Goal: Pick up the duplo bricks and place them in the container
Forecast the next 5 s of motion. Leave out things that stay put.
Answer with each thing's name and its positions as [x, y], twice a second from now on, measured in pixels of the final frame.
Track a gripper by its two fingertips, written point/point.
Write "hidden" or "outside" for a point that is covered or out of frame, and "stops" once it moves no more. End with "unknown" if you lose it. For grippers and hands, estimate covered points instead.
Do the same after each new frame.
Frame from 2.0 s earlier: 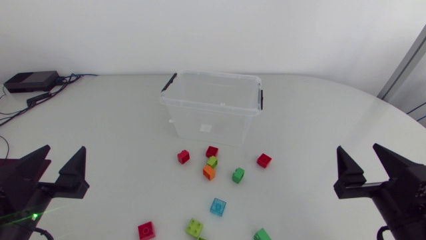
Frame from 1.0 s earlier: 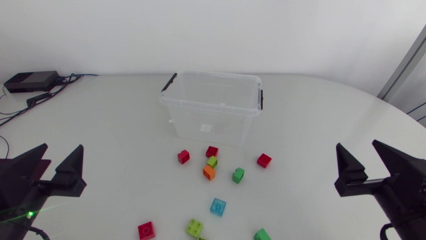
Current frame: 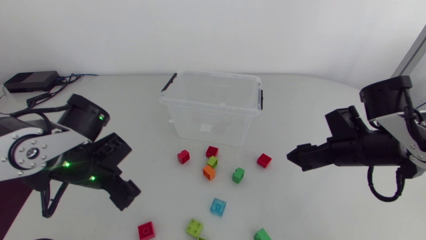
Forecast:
red duplo brick: [146, 231] [146, 231] [147, 228] [150, 201] [161, 130] [176, 94] [191, 125] [201, 119] [204, 117] stops
green duplo brick: [262, 236] [262, 236] [262, 236] hidden [262, 233] [260, 207] [256, 145] [246, 98] [230, 112] [220, 135] [218, 135]
red duplo brick: [183, 157] [183, 157] [183, 157] [183, 157] [183, 157] [183, 157] [183, 157] [183, 157] [183, 157] [183, 156] [180, 142]
robot's left gripper: [120, 175]/[140, 196] [137, 215]/outside [138, 224]/outside [142, 210]/[146, 220] [156, 133]/[163, 139] [173, 93]/[182, 97] [173, 83]/[192, 91] [164, 127]/[181, 145] [173, 159]/[186, 178] [176, 153]/[187, 167] [178, 155]/[182, 160]
robot's right gripper: [285, 160]/[310, 155] [263, 182]/[286, 170] [258, 219]/[278, 197] outside/[270, 227] outside [263, 225]/[268, 218] [258, 147]/[264, 143] [246, 95]/[253, 93] [231, 102]/[247, 95] [246, 106]/[273, 93] [264, 153]/[287, 137]

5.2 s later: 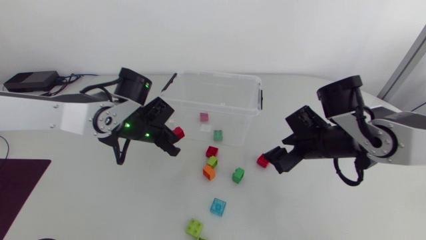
red duplo brick: [178, 133] [181, 94] [191, 94] [204, 127] [206, 123] stops
red duplo brick: [264, 160] [264, 160] [265, 156] [270, 130] [263, 96] [235, 86] [235, 127] stops
lime duplo brick: [194, 228] [194, 228] [194, 228] [194, 228] [194, 228] [194, 228] [194, 228] [195, 228] [194, 218] [184, 187] [181, 138]
robot's left gripper: [174, 139]/[179, 143] [174, 94]/[181, 98] [190, 88]/[197, 91] [178, 88]/[199, 99] [166, 139]/[180, 162] [181, 186]/[183, 220] [186, 211]/outside [195, 211]/outside [195, 223]/[191, 235] [179, 191]/[178, 204] [178, 133]/[180, 144]
robot's right gripper: [262, 160]/[283, 145] [257, 173]/[275, 159] [259, 170]/[268, 162] [274, 148]/[281, 142] [261, 97]/[269, 92] [232, 95]/[240, 91] [224, 95]/[245, 82] [233, 156]/[254, 136] [223, 202]/[241, 174] [220, 225]/[235, 196] [218, 225]/[230, 198]

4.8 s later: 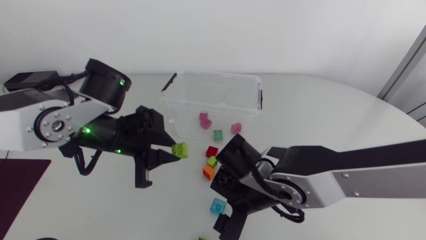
red duplo brick: [206, 123] [206, 123] [206, 123] [206, 123] [218, 126] stops
lime duplo brick: [180, 150] [182, 120] [186, 87] [195, 108] [198, 117] [198, 118] [198, 118] hidden hidden hidden hidden
translucent blue duplo brick: [218, 207] [218, 207] [218, 205] [232, 172] [240, 113] [238, 107] [235, 116] [229, 123] stops
robot's left gripper: [178, 152]/[179, 164] [179, 122]/[182, 133] [182, 92]/[187, 100] [190, 79]/[200, 89] [172, 81]/[191, 98] [181, 128]/[195, 152] [194, 157]/[205, 182] [201, 157]/[214, 178] [204, 164]/[212, 177] [202, 166]/[207, 175] [196, 115]/[202, 122]
robot's right gripper: [219, 227]/[233, 199] [218, 226]/[229, 201] [221, 218]/[227, 205] [231, 188]/[236, 178] [241, 121]/[248, 114] [232, 89]/[240, 84] [231, 89]/[249, 79] [253, 113]/[278, 97] [252, 169]/[273, 150] [241, 196]/[256, 175] [234, 191]/[247, 173]

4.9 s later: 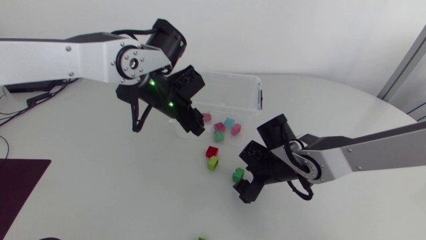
green duplo brick: [238, 175] [245, 153] [253, 131] [253, 108] [242, 86] [238, 103] [238, 121] stops
lime duplo brick: [213, 163] [213, 163] [213, 163] [213, 163] [213, 163] [213, 163] hidden hidden [206, 147] [201, 142] [195, 139]
robot's left gripper: [196, 123]/[202, 131] [199, 85]/[207, 90] [191, 80]/[206, 90] [178, 92]/[198, 108] [192, 137]/[207, 158] [204, 160]/[217, 182] [207, 154]/[221, 172] [207, 166]/[213, 173] [206, 164]/[210, 169] [194, 143]/[198, 148] [189, 147]/[194, 152]
robot's right gripper: [234, 191]/[248, 172] [236, 182]/[242, 175] [249, 163]/[255, 154] [251, 112]/[258, 105] [236, 88]/[244, 84] [234, 90]/[252, 79] [250, 158]/[271, 134] outside/[256, 213] outside outside outside

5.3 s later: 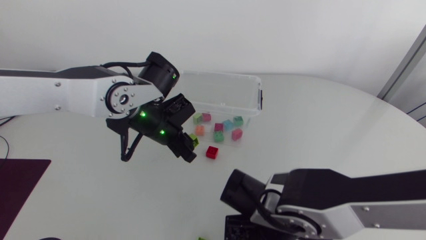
lime duplo brick: [192, 141] [192, 142] [191, 143] [190, 143] [189, 143] [186, 141] [182, 114] [188, 79] [187, 101] [185, 123] hidden
red duplo brick: hidden hidden hidden hidden hidden hidden [246, 233] [244, 169] [239, 114] [231, 94] [218, 117]
robot's left gripper: [187, 148]/[192, 153] [186, 151]/[191, 156] [185, 151]/[190, 157] [185, 151]/[190, 156] [184, 150]/[188, 156] [181, 147]/[185, 153] [176, 126]/[181, 131] [185, 77]/[191, 81] [181, 81]/[199, 91] [176, 112]/[198, 129] [195, 147]/[213, 163]
robot's right gripper: outside outside outside outside/[244, 228] outside/[240, 235] outside outside [244, 180]/[249, 169] [237, 119]/[244, 112] [230, 92]/[238, 88] [231, 90]/[249, 81]

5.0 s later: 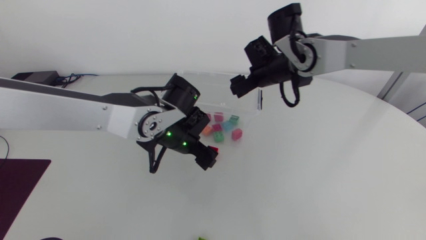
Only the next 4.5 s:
red duplo brick: [212, 152] [212, 152] [212, 152] [212, 153] [208, 143] [203, 93] hidden hidden [203, 134] [203, 134]
robot's left gripper: [195, 147]/[213, 163] [201, 149]/[218, 160] [203, 151]/[219, 160] [208, 153]/[215, 157] [201, 154]/[209, 158] [195, 80]/[205, 83] [194, 83]/[209, 88] [143, 72]/[171, 79] [87, 83]/[120, 89] [127, 110]/[154, 130]
robot's right gripper: [231, 90]/[249, 81] [254, 116]/[277, 103] [268, 148]/[291, 133] [280, 166]/[303, 150] [286, 173]/[310, 156] [287, 172]/[311, 154] [287, 172]/[312, 154] [305, 153]/[335, 139] [311, 150]/[343, 138] [304, 155]/[334, 142]

